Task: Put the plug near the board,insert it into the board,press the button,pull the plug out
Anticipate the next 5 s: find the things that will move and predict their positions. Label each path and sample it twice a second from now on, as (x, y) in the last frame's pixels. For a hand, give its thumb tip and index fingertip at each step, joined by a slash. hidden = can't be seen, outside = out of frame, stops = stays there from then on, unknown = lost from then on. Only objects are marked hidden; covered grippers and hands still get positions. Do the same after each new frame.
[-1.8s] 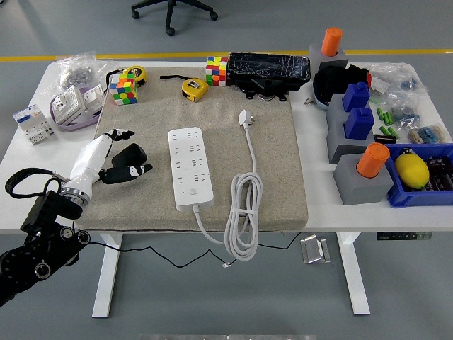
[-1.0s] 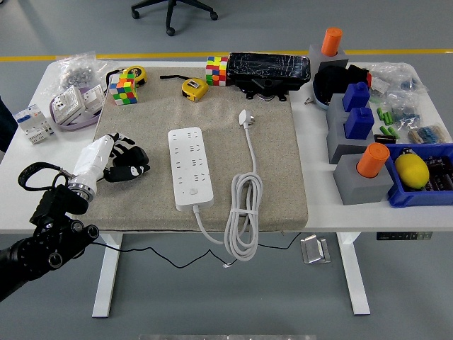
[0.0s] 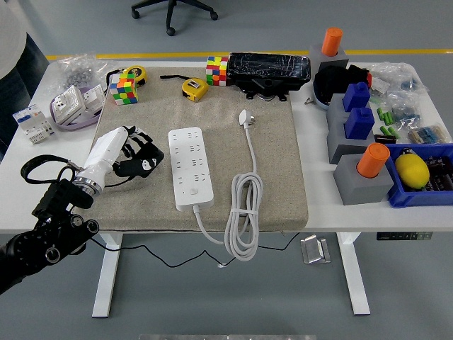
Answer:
black power adapter plug: (148, 157) (160, 159) (169, 161) (169, 162) (165, 163) (164, 165) (163, 164) (158, 164) stops
white and black robot hand: (156, 161)/(152, 141) (167, 165)/(166, 142) (175, 168)/(177, 145) (174, 170)/(178, 148) (170, 171)/(174, 149) (169, 174)/(173, 151) (169, 173)/(173, 150) (167, 172)/(173, 144) (169, 169)/(174, 127) (164, 168)/(160, 131) (163, 175)/(157, 150)
human hand on the left: outside outside (173, 122)/(187, 130) (178, 125)/(190, 134) (179, 125)/(191, 135) (179, 125)/(191, 135) (183, 126)/(185, 137) (197, 133)/(162, 146) (197, 133)/(162, 151) stops
human hand on the right: outside outside (150, 48)/(167, 49) (183, 69)/(210, 62) stops

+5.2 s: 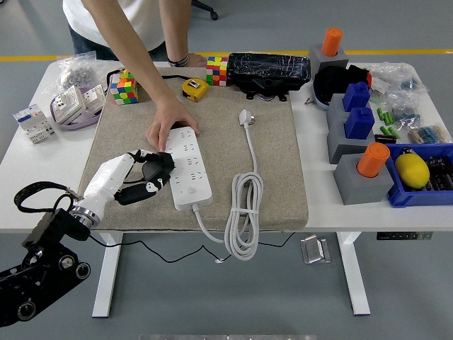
black power adapter plug: (158, 166) (161, 163) (167, 161) stops
white and black robot hand: (166, 178)/(162, 158) (180, 176)/(168, 153) (193, 172)/(183, 151) (202, 172)/(192, 151) (215, 170)/(208, 150) (204, 198)/(207, 175) (192, 210)/(200, 185) (187, 215)/(196, 190) (187, 214)/(196, 192) (189, 209)/(199, 188) (202, 192)/(206, 172)

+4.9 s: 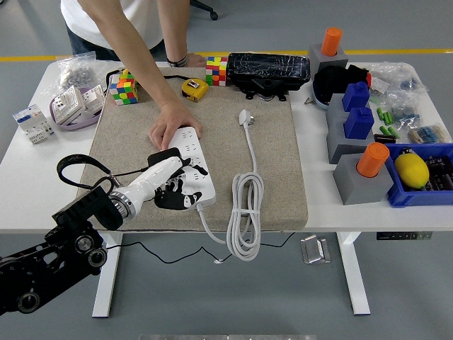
white and black robot hand: (201, 194)/(207, 174) (206, 183)/(203, 167) (205, 187)/(200, 172) (193, 204)/(196, 185) (189, 210)/(196, 189) (193, 208)/(199, 186) (197, 185)/(197, 165) (199, 166)/(191, 140) (197, 166)/(186, 128) (189, 168)/(178, 134) (179, 172)/(173, 145)

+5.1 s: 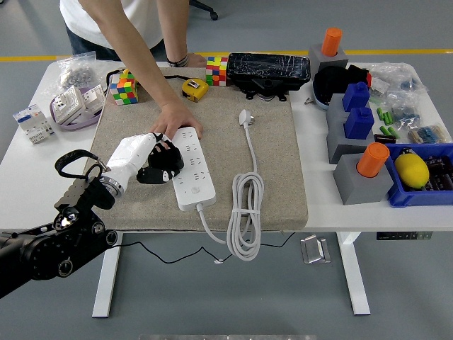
black power adapter plug: (166, 161) (163, 150) (141, 149) (132, 153) (129, 158) stops
white and black robot hand: (177, 173)/(173, 147) (175, 162)/(172, 137) (154, 160)/(149, 137) (144, 162)/(138, 136) (139, 148)/(127, 115) (115, 102)/(92, 76) (87, 87)/(68, 70) (80, 80)/(61, 63) (84, 81)/(67, 66) stops
human hand on the left: (200, 137)/(164, 147) (200, 137)/(165, 145) (161, 53)/(154, 75) (42, 5)/(40, 12) (46, 11)/(40, 23) outside outside outside outside outside outside
human hand on the right: (184, 69)/(210, 62) (184, 69)/(210, 62) (183, 69)/(209, 62) (176, 62)/(207, 59) outside outside outside outside outside outside outside

